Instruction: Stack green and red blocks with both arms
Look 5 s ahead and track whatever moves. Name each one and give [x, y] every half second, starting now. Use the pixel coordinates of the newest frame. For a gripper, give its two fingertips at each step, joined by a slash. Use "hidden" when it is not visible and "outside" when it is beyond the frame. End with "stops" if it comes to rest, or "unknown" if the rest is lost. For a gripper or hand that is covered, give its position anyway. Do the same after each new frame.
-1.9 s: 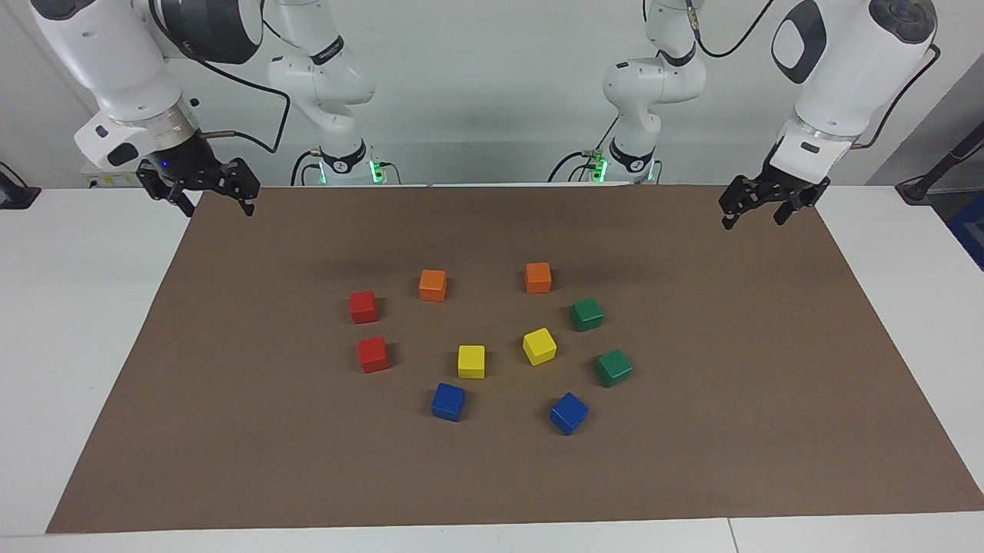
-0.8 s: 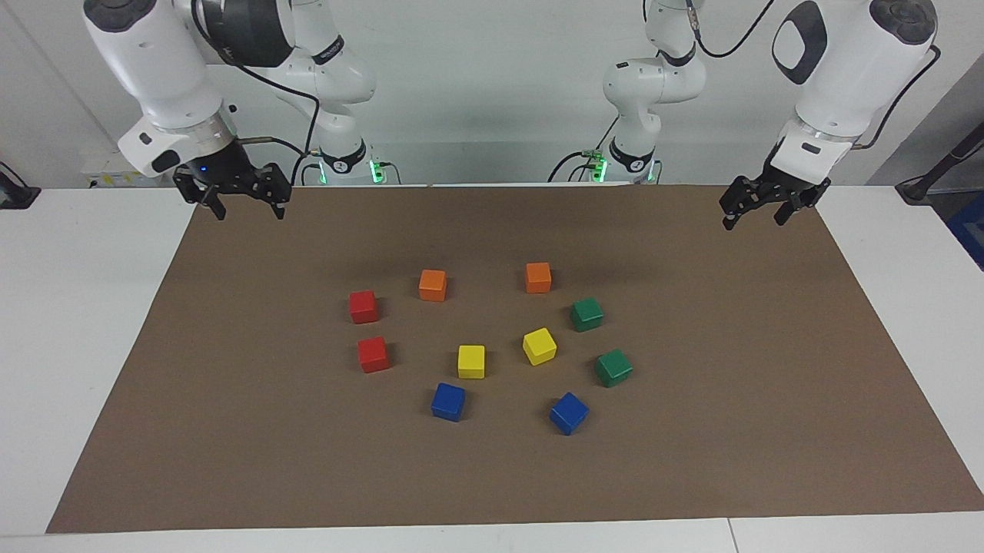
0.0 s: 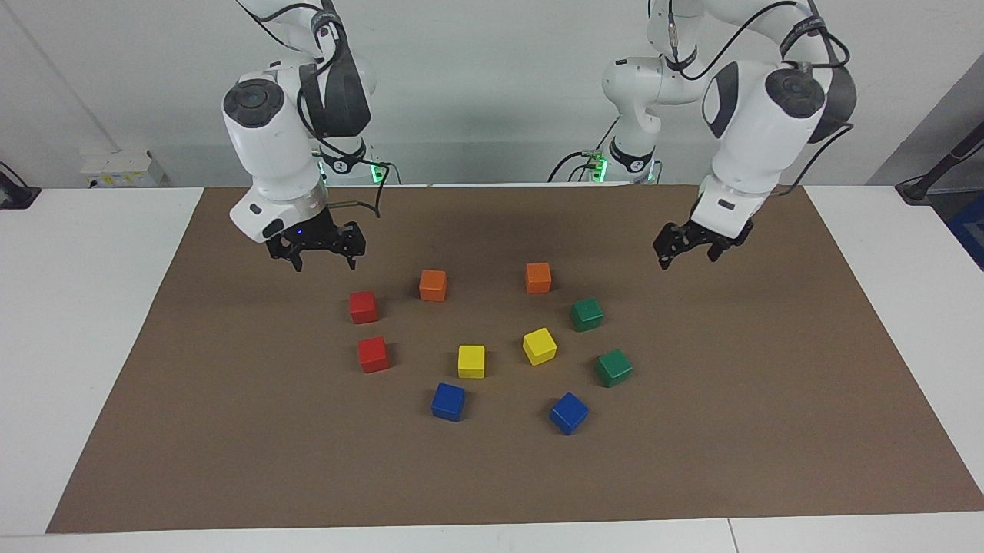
red block: [363, 307] [363, 307] [363, 307] [363, 307] [363, 307] [363, 307] [346, 314] [279, 322] [247, 328] stops
green block: [586, 313] [586, 313] [586, 313] [586, 313] [586, 313] [592, 316] [679, 322] [729, 332] [731, 338] stops
robot's left gripper: [644, 280]/[688, 271] [594, 305]/[634, 296] [574, 311]/[611, 300] [573, 315]/[609, 303] [569, 320]/[605, 308] [584, 321]/[605, 314] [687, 325]/[710, 321] [719, 333]/[743, 331] [720, 341]/[743, 339] [716, 341]/[740, 339] [711, 342]/[751, 338]
robot's right gripper: [307, 275]/[356, 273] [330, 297]/[376, 293] [334, 299]/[378, 295] [334, 303]/[377, 299] [340, 313]/[382, 310] [344, 317]/[383, 314] [345, 321]/[369, 320] [266, 332]/[293, 330] [229, 334]/[256, 331] [234, 341]/[260, 339] [233, 342]/[258, 339]

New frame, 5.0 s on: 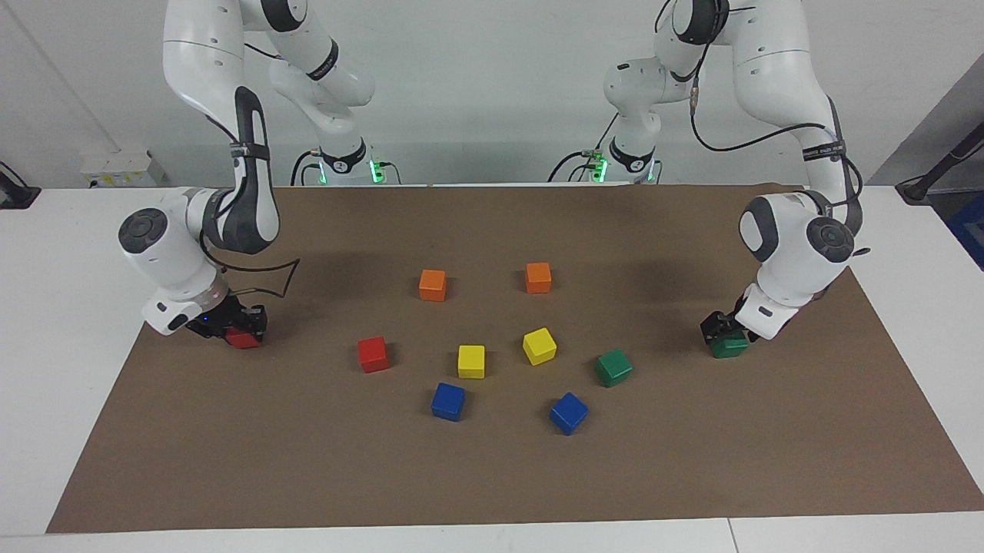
red block: [374, 355] [374, 355] [374, 355] [374, 355] [374, 355] [374, 355] [374, 355] [374, 355] [375, 355] [303, 337] [235, 306]
green block: [613, 367] [613, 367] [613, 367] [613, 367] [613, 367] [613, 367] [615, 367] [639, 360] [717, 336] [744, 331] [751, 330]
robot's left gripper: [711, 342]/[751, 338] [705, 350]/[745, 341] [631, 364]/[668, 347] [607, 374]/[646, 359] [603, 378]/[641, 362] [600, 381]/[634, 362] [596, 378]/[626, 362] [625, 366]/[646, 355] [718, 335]/[744, 331] [733, 332]/[758, 331] [734, 332]/[759, 331]
robot's right gripper: [233, 342]/[258, 339] [234, 342]/[259, 339] [221, 344]/[265, 338] [251, 339]/[301, 333] [335, 341]/[382, 335] [341, 355]/[388, 351] [351, 359]/[396, 355] [354, 360]/[398, 356] [363, 359]/[388, 357] [292, 342]/[320, 340] [224, 304]/[253, 300]

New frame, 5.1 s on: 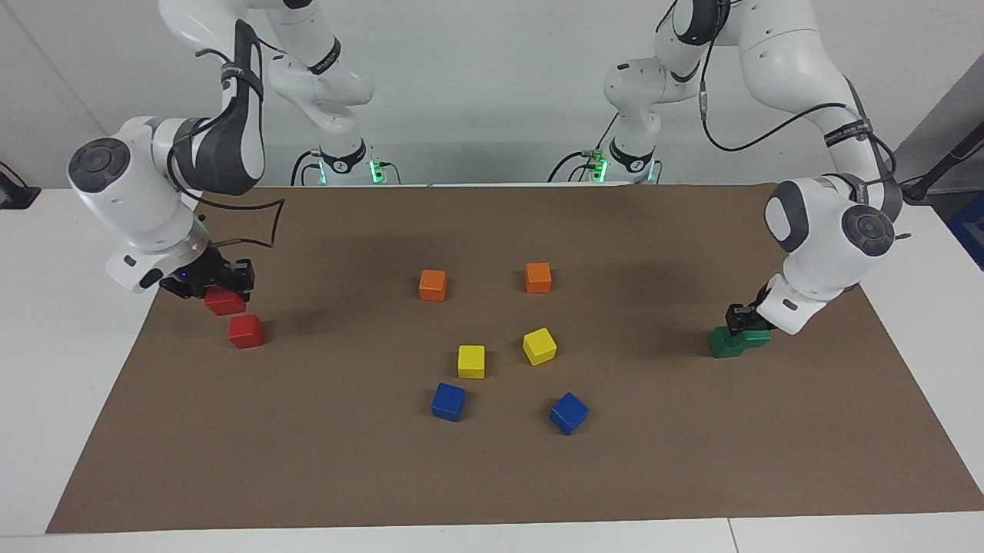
red block: [224, 300] [222, 308] [232, 318] stops
robot's left gripper: [736, 332]/[761, 331] [733, 332]/[757, 331] [729, 332]/[753, 331] [727, 332]/[752, 331] [721, 328]/[763, 326] [737, 305]/[781, 303] [750, 256]/[797, 254] [747, 243]/[796, 241] [732, 229]/[782, 229] stops
robot's right gripper: [217, 302]/[246, 299] [216, 314]/[243, 310] [223, 322]/[250, 318] [225, 329]/[252, 325] [228, 329]/[255, 325] [227, 329]/[253, 325] [225, 327]/[252, 323] [226, 326]/[252, 322] [225, 326]/[252, 322] [218, 324]/[263, 317] [210, 323]/[257, 315]

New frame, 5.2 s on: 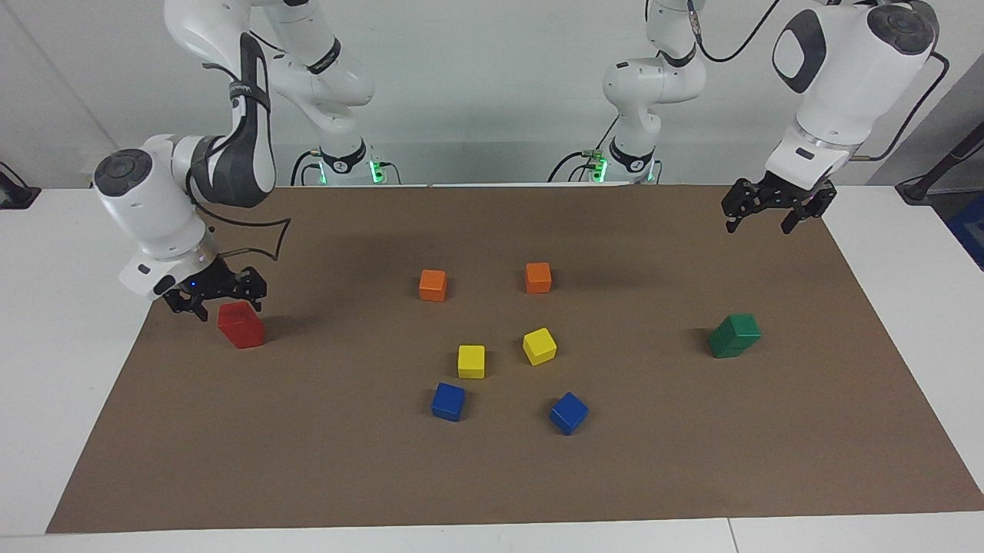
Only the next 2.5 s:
robot's right gripper: [206, 314]/[257, 305] [216, 280]/[270, 274] [221, 225]/[278, 220] [232, 220]/[289, 214] [228, 217]/[284, 213] [217, 211]/[272, 209]

